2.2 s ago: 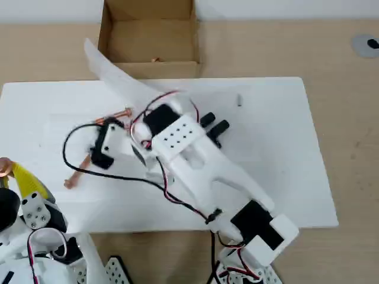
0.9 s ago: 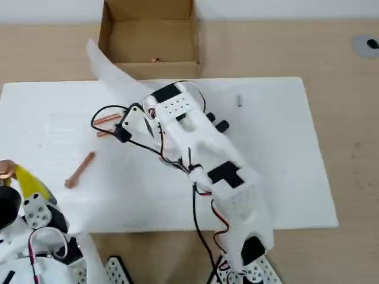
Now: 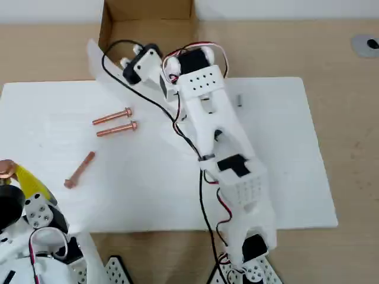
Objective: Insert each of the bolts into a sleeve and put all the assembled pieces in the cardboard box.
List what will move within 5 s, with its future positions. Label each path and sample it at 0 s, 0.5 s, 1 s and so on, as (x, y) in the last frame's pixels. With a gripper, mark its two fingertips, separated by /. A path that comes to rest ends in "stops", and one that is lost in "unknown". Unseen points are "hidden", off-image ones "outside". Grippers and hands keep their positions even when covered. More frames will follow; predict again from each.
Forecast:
copper bolt: (14, 178) (6, 164) (14, 133) (55, 124) (105, 120) (118, 133) (126, 143) (129, 149) (135, 146) (137, 148) (141, 158)
black sleeve: hidden hidden hidden hidden (143, 159) (142, 163) (141, 165) stops
left gripper: (4, 170)/(15, 164) (0, 154)/(5, 149) (1, 130)/(11, 124) (39, 120)/(51, 114) (86, 114)/(101, 106) (100, 124)/(116, 119) (109, 132)/(126, 129) (113, 137)/(129, 134) (121, 133)/(137, 133) (122, 135)/(138, 136) (130, 152)/(145, 155)
right gripper: (174, 118)/(184, 111) (160, 86)/(172, 78) (159, 123)/(170, 115) (148, 145)/(161, 135) (136, 163)/(150, 151) (134, 168)/(149, 155) (134, 170)/(148, 157) (134, 170)/(148, 157) (137, 172)/(149, 158) stops

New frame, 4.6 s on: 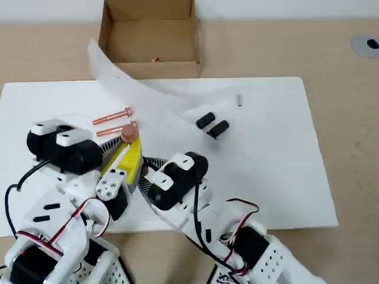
copper bolt: (137, 149) (142, 160) (143, 164) hidden hidden hidden hidden (178, 49) stops
black sleeve: (144, 166) (144, 166) (143, 169) hidden hidden hidden hidden (180, 57) stops
left gripper: (123, 135)/(139, 136) (131, 156)/(146, 160) (100, 159)/(128, 166) (81, 151)/(101, 154) (62, 142)/(73, 143) (54, 139)/(62, 138) (57, 142)/(65, 141) (19, 147)/(26, 146) (0, 145)/(5, 143) (46, 139)/(64, 136) (64, 145)/(75, 147)
right gripper: (138, 172)/(150, 158) (138, 171)/(150, 158) (136, 169)/(151, 156) (151, 118)/(164, 109) (166, 66)/(177, 62) (175, 53)/(186, 51) (173, 59)/(188, 55) (186, 61)/(204, 58) (194, 66)/(213, 63) (202, 72)/(221, 69) (203, 72)/(223, 69)

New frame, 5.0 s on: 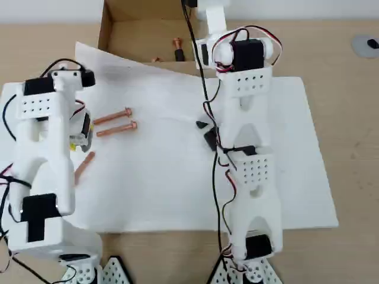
copper bolt: (113, 116) (113, 116) (113, 116) (112, 115) (113, 115) (114, 114) hidden (81, 98) (76, 110) (70, 121) (69, 127)
copper bolt: (117, 129) (117, 129) (117, 129) (117, 131) (117, 130) (118, 132) (119, 138) stops
left gripper: (64, 145)/(75, 147) (80, 115)/(92, 124) (102, 110)/(113, 127) (107, 110)/(116, 126) (111, 111)/(117, 122) (114, 101)/(120, 109) (95, 83)/(105, 85) (75, 95)/(87, 97) (70, 109)/(82, 110) (66, 118)/(77, 118) (65, 123)/(77, 122)
right gripper: (203, 72)/(223, 69) (205, 90)/(225, 87) (214, 98)/(235, 95) (217, 99)/(237, 96) (217, 99)/(237, 96) (212, 106)/(232, 102) (198, 134)/(217, 124) (199, 148)/(218, 136) (201, 150)/(219, 137) (204, 149)/(217, 139) (202, 140)/(214, 131)

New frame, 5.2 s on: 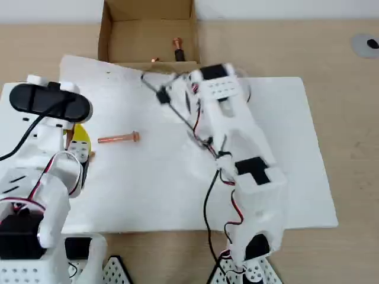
copper bolt: (70, 129) (64, 131) (59, 133) (53, 135) (60, 124) (88, 119) (104, 137) (114, 148) (129, 137) (130, 139) (130, 141)
copper bolt: (119, 138) (108, 125) (97, 112) (89, 102) stops
left gripper: (65, 125)/(78, 124) (59, 127)/(71, 126) (52, 130)/(65, 127) (46, 132)/(59, 128) (52, 121)/(64, 115) (79, 117)/(91, 111) (95, 134)/(109, 130) (104, 143)/(119, 141) (119, 131)/(133, 130) (120, 133)/(134, 133) (121, 135)/(134, 135)
right gripper: (200, 135)/(212, 127) (187, 126)/(198, 117) (173, 117)/(185, 107) (162, 120)/(174, 110) (158, 156)/(169, 145) (144, 165)/(156, 152) (137, 166)/(150, 153) stops

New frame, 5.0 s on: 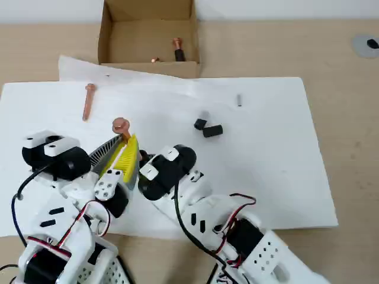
copper bolt: (130, 141) (132, 140) (133, 142) (132, 151) hidden hidden (182, 205) stops
black sleeve: (144, 159) (144, 159) (143, 159) (143, 162) (146, 163) (159, 155) (177, 148) hidden hidden hidden hidden
left gripper: (121, 135)/(134, 135) (125, 134)/(137, 134) (126, 135)/(139, 136) (122, 153)/(140, 155) (106, 162)/(130, 168) (94, 161)/(115, 166) (109, 164)/(126, 169) (116, 163)/(133, 170) (118, 161)/(133, 172) (153, 179)/(161, 193) (166, 180)/(165, 195)
right gripper: (139, 166)/(151, 155) (139, 166)/(151, 155) (138, 167)/(150, 156) (138, 168)/(149, 156) (139, 166)/(151, 152) (153, 160)/(165, 146) (177, 151)/(188, 141) (193, 147)/(205, 142) (218, 135)/(230, 133) (248, 133)/(260, 134) (257, 132)/(269, 134)

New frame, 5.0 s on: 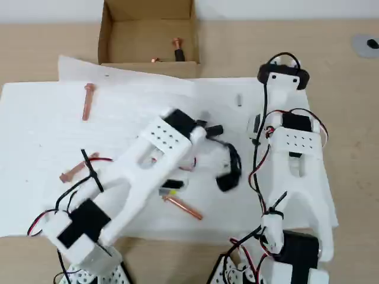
copper bolt: (182, 206) (182, 206) (182, 206) (182, 208) (179, 196) (168, 178) (130, 168) (123, 161) (123, 155) (124, 151) (124, 149)
left gripper: (166, 180)/(165, 195) (169, 190)/(164, 206) (174, 196)/(169, 207) (174, 199)/(170, 209) (168, 189)/(164, 200) (155, 172)/(152, 183) (118, 164)/(117, 175) (106, 154)/(112, 162) (101, 144)/(115, 149) (101, 138)/(114, 146) (109, 138)/(111, 153)
right gripper: (257, 132)/(269, 134) (265, 131)/(276, 133) (268, 130)/(280, 133) (268, 130)/(280, 133) (268, 130)/(280, 133) (268, 130)/(280, 133) (268, 130)/(280, 133) (268, 129)/(280, 132) stops

